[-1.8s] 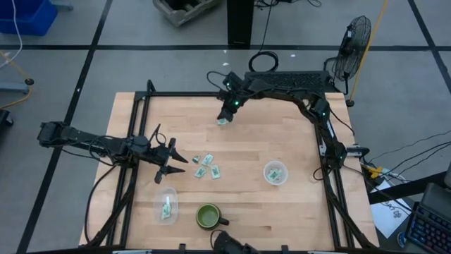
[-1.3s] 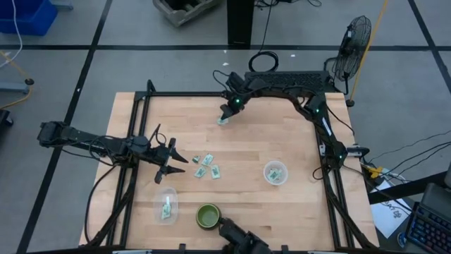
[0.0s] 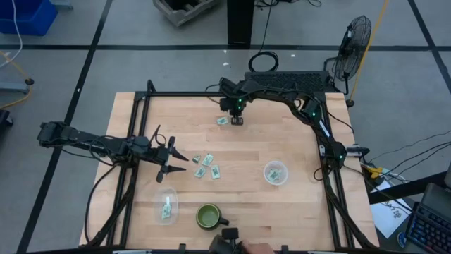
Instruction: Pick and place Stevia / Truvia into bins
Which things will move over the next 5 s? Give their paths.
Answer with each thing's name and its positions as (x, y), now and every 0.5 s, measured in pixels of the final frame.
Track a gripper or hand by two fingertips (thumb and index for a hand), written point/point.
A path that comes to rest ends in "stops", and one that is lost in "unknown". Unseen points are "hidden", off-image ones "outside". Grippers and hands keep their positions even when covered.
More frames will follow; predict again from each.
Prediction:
human hand: (242, 253)/(244, 242) (236, 253)/(238, 247) (246, 253)/(247, 243) (246, 253)/(249, 245) (240, 253)/(243, 248) (240, 253)/(243, 248) (236, 253)/(239, 250) (233, 253)/(236, 248) outside outside outside
robot's left gripper: (188, 161)/(186, 170) (188, 162)/(186, 170) (188, 161)/(186, 170) (189, 155)/(188, 163) (184, 132)/(188, 139) stops
robot's right gripper: (231, 114)/(231, 114) (227, 120)/(227, 120) (231, 118)/(231, 118) (238, 110)/(238, 110) (226, 105)/(226, 105) (229, 110)/(229, 110) (228, 120)/(228, 120) (226, 118)/(226, 118) (218, 117)/(218, 117) (218, 124)/(218, 124) (225, 121)/(225, 121)

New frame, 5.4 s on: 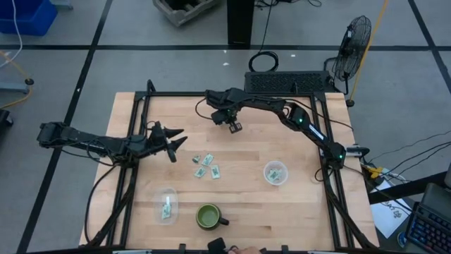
robot's right gripper: (227, 120)/(227, 120) (234, 119)/(234, 119) (224, 117)/(224, 117) (233, 120)/(233, 120) (239, 128)/(239, 128) (225, 123)/(225, 121) (230, 123)/(233, 116) (235, 128)/(238, 122) (236, 130)/(238, 127) (237, 130)/(238, 128) (231, 124)/(233, 122)

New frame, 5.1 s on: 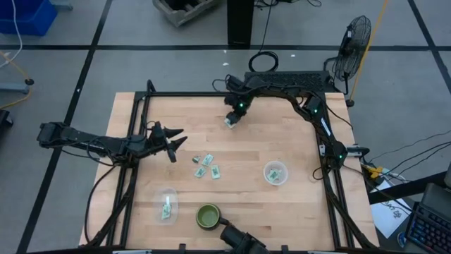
robot's right gripper: (230, 123)/(233, 121) (234, 125)/(236, 122) (235, 125)/(235, 125) (238, 121)/(238, 121) (228, 124)/(228, 124) (234, 124)/(234, 124) (234, 121)/(234, 121) (238, 113)/(238, 113) (234, 115)/(234, 115) (232, 118)/(232, 118) (230, 121)/(230, 121)

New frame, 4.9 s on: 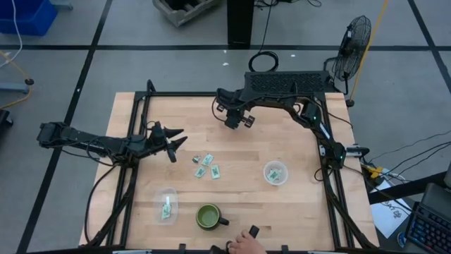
green and white sweetener packet: hidden hidden (244, 127) (242, 127) (242, 128) hidden hidden hidden hidden hidden (275, 171)
human hand: (230, 251)/(230, 243) (238, 253)/(240, 247) outside outside outside outside outside outside outside outside outside
robot's right gripper: (231, 120)/(231, 120) (239, 123)/(239, 123) (250, 126)/(250, 126) (239, 129)/(239, 125) (243, 134)/(243, 125) (246, 133)/(246, 130) (250, 144)/(250, 144) (265, 162)/(265, 162) (272, 173)/(273, 172) (270, 177)/(272, 169) (263, 166)/(263, 158)

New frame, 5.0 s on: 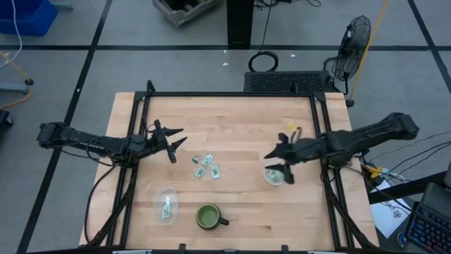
bent green sweetener packet: (196, 159) (196, 159) (196, 159) (196, 159) (196, 159) (196, 159) hidden hidden hidden (177, 188) (164, 200)
robot's left gripper: (184, 130)/(187, 137) (184, 129)/(187, 137) (184, 130)/(187, 137) (186, 135)/(190, 141) (195, 155)/(198, 161) (195, 154)/(200, 165) (195, 153)/(199, 162) (196, 154)/(197, 157) (196, 160)/(197, 162) (175, 194)/(175, 195) (163, 200)/(164, 201)
robot's right gripper: (264, 166)/(264, 158) (281, 159)/(279, 150) (281, 148)/(282, 141) stops

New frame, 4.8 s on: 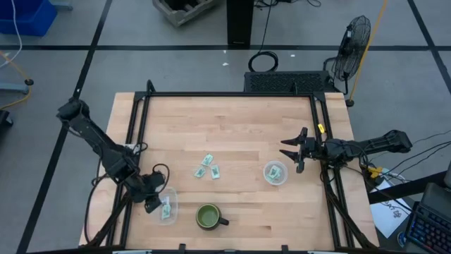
robot's left gripper: (161, 202)/(161, 203) (165, 196)/(167, 200) (178, 173)/(181, 179) (195, 157)/(198, 163) (203, 155)/(205, 163) (201, 158)/(202, 166) (205, 158)/(205, 166) (207, 160)/(206, 168) (208, 164)/(208, 166) (206, 158)/(206, 158) (179, 187)/(179, 188)

